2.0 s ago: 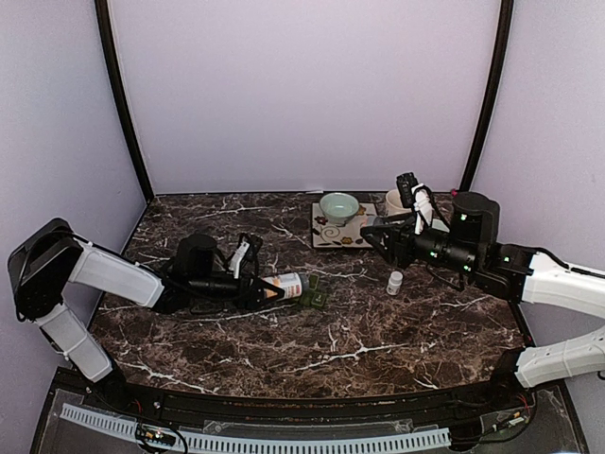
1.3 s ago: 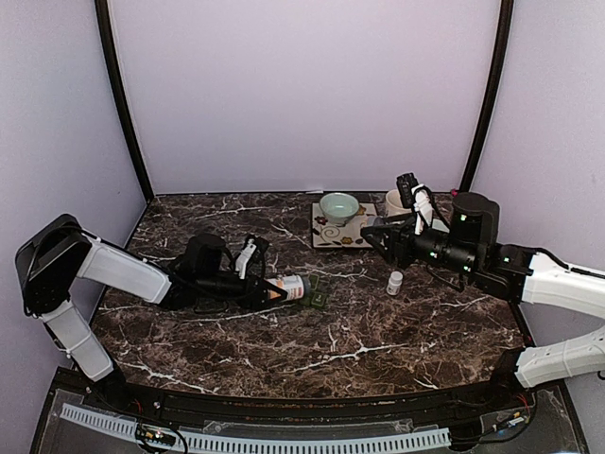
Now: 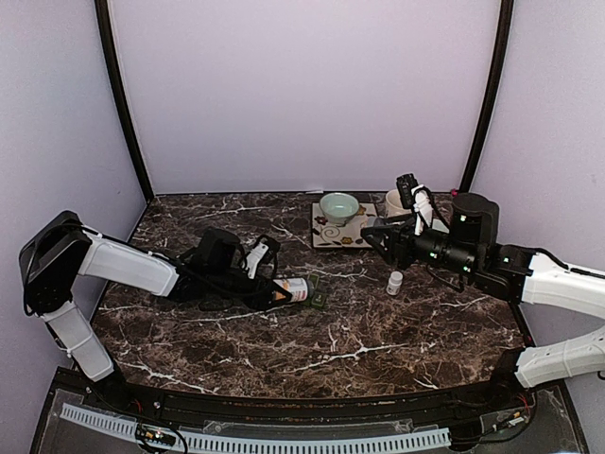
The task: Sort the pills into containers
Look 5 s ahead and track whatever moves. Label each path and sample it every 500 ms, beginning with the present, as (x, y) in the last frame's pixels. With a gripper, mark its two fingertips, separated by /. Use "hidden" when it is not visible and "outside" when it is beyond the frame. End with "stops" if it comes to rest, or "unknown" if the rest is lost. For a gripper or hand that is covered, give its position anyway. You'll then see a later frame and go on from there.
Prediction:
orange and white pill bottle: (290, 290) (290, 292) (290, 292) (293, 289) (293, 289) (293, 291) (292, 291) (293, 291) (289, 290) (285, 282) (283, 269)
grey bottle cap: (372, 226) (372, 226) (372, 226) (372, 226) (372, 226) (372, 226) (372, 226) (372, 226) (371, 226) (368, 228) (360, 232)
robot's left gripper: (278, 290)/(290, 298) (278, 292)/(290, 300) (279, 291)/(291, 300) (280, 289)/(292, 298) (280, 289)/(292, 299) (280, 291)/(293, 301) (279, 290)/(292, 301) (280, 290)/(293, 300) (275, 290)/(288, 300) (272, 283)/(283, 291) (278, 274)/(281, 280)
robot's right gripper: (364, 231)/(378, 223) (364, 231)/(378, 223) (364, 231)/(378, 223) (364, 231)/(378, 223) (364, 231)/(378, 223) (364, 231)/(378, 223) (364, 231)/(378, 223) (364, 231)/(378, 223) (363, 231)/(377, 223) (360, 236)/(373, 227) (351, 240)/(362, 230)

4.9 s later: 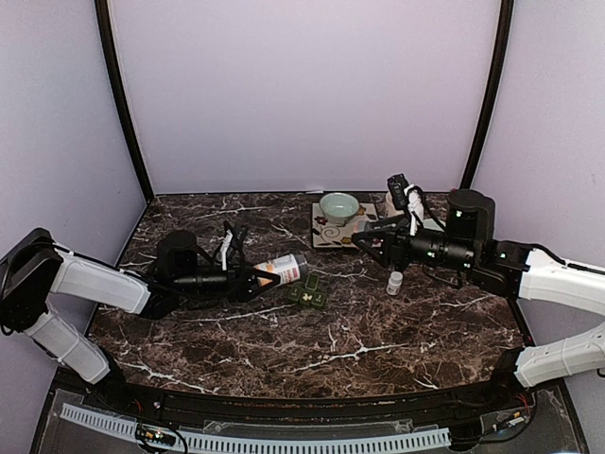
orange and white pill bottle: (281, 270) (289, 265) (290, 264) (289, 262) (288, 262) (287, 263) (286, 263) (285, 261) (285, 256) (285, 251) (287, 250)
grey bottle cap: (363, 231) (351, 238) (338, 246) (328, 252) (322, 255) (319, 257) (316, 256) (313, 255) (313, 251) (312, 246) (313, 241)
robot's left gripper: (272, 274)/(278, 280) (286, 271)/(283, 274) (288, 269)/(280, 269) (288, 267)/(279, 267) (288, 268)/(279, 268) (288, 269)/(279, 269) (288, 270)/(278, 269) (288, 267)/(278, 266) (287, 265)/(278, 264) (286, 257)/(278, 259) (286, 256)/(284, 264)
robot's right gripper: (353, 238)/(365, 228) (343, 245)/(352, 234) (330, 255)/(337, 243) (322, 262)/(329, 250) (319, 264)/(325, 253) (317, 265)/(324, 254) (313, 263)/(320, 252) (311, 261)/(317, 250) (308, 259)/(314, 249) (306, 252)/(313, 244) (303, 241)/(311, 243)

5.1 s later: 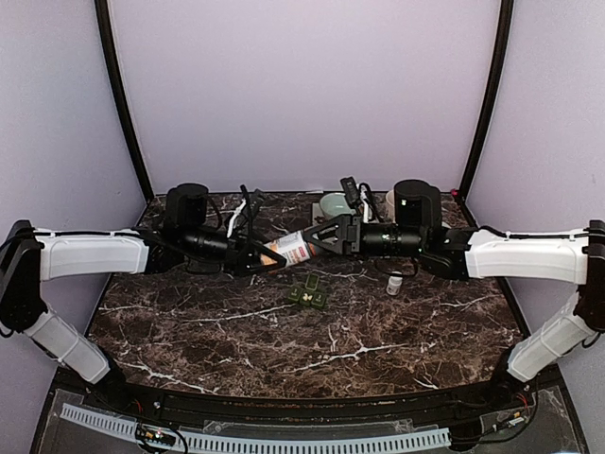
orange and white pill bottle: (288, 250) (283, 242) (283, 239) (284, 231) (283, 222) (273, 214) (283, 221) (295, 240) (295, 247) stops
grey bottle cap: (313, 239) (307, 231) (304, 227) (301, 217) (299, 208) (290, 199) (304, 206) (319, 229) (321, 237) (320, 240) (317, 241)
robot's left gripper: (287, 256)/(286, 265) (275, 242)/(283, 259) (274, 234)/(289, 256) (269, 227)/(287, 247) (267, 220)/(288, 240) (261, 222)/(281, 241) (274, 223)/(285, 239) (291, 249)/(289, 258) (293, 255)/(286, 260) (294, 257)/(284, 261) (294, 261)/(283, 264)
robot's right gripper: (303, 238)/(311, 243) (294, 223)/(303, 235) (294, 218)/(304, 232) (291, 211)/(302, 223) (290, 209)/(307, 221) (301, 210)/(319, 219) (321, 235)/(340, 227) (326, 234)/(343, 219) (323, 238)/(337, 223) (317, 246)/(328, 230) (314, 249)/(320, 239)

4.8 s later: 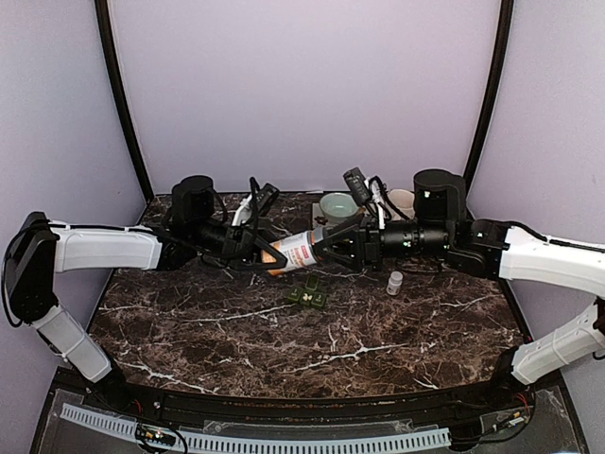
orange and white pill bottle: (292, 253) (289, 244) (286, 239) (285, 240) (286, 237) (289, 226) (289, 212) (301, 236) (298, 242) (296, 242) (290, 237)
grey bottle cap: (319, 243) (314, 235) (310, 229) (307, 228) (305, 223) (307, 211) (310, 197) (326, 225) (324, 232) (321, 232) (313, 225)
robot's left gripper: (294, 260)/(284, 264) (293, 258)/(284, 262) (285, 233)/(286, 250) (273, 240)/(287, 265) (271, 231)/(287, 254) (266, 210)/(285, 233) (280, 210)/(288, 227) (299, 248)/(294, 257) (300, 251)/(293, 259) (299, 252)/(292, 260) (289, 235)/(292, 253)
robot's right gripper: (315, 249)/(321, 239) (312, 247)/(318, 239) (302, 219)/(311, 222) (295, 229)/(305, 240) (295, 220)/(305, 231) (304, 212)/(319, 223) (323, 211)/(340, 211) (327, 220)/(345, 214) (320, 234)/(335, 226) (318, 238)/(327, 233) (307, 221)/(318, 224)

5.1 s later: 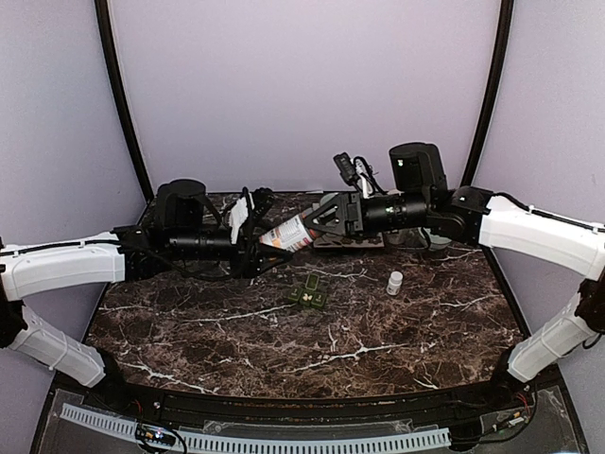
orange and white pill bottle: (288, 236) (287, 238) (286, 241) (288, 242) (317, 239) (369, 229) (406, 231) (423, 248) (423, 260) stops
grey bottle cap: (311, 223) (309, 226) (307, 228) (309, 229) (336, 226) (384, 216) (416, 217) (429, 232) (426, 243) stops
robot's left gripper: (285, 236)/(292, 257) (276, 236)/(289, 260) (273, 224)/(289, 250) (268, 216)/(293, 252) (242, 192)/(275, 222) (240, 194)/(273, 217) (242, 197)/(273, 218) (244, 203)/(274, 223) (248, 206)/(277, 226) (250, 210)/(278, 229) (252, 208)/(281, 227)
robot's right gripper: (304, 224)/(316, 227) (299, 232)/(310, 236) (299, 222)/(310, 227) (300, 227)/(313, 233) (326, 235)/(344, 235) (376, 212)/(396, 211) (416, 218)/(436, 217) (421, 238)/(440, 237) (420, 249)/(439, 246) (419, 252)/(437, 250) (418, 253)/(442, 249)

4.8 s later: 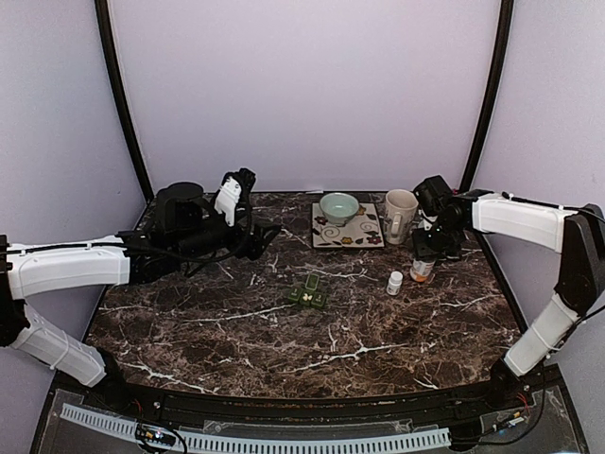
robot's left gripper: (252, 208)/(280, 227) (251, 211)/(280, 229) (249, 240)/(275, 249) (262, 263)/(275, 266) (270, 285)/(280, 288) (278, 292)/(287, 294) (282, 295)/(292, 297) (284, 298)/(292, 300) (285, 302)/(290, 304) stops
robot's right gripper: (418, 253)/(440, 250) (420, 248)/(445, 246) (398, 217)/(422, 215) (357, 242)/(366, 241) (338, 266)/(343, 266) (329, 270)/(334, 270) (325, 273)/(330, 273) (322, 276)/(326, 276) (320, 277)/(325, 277) stops

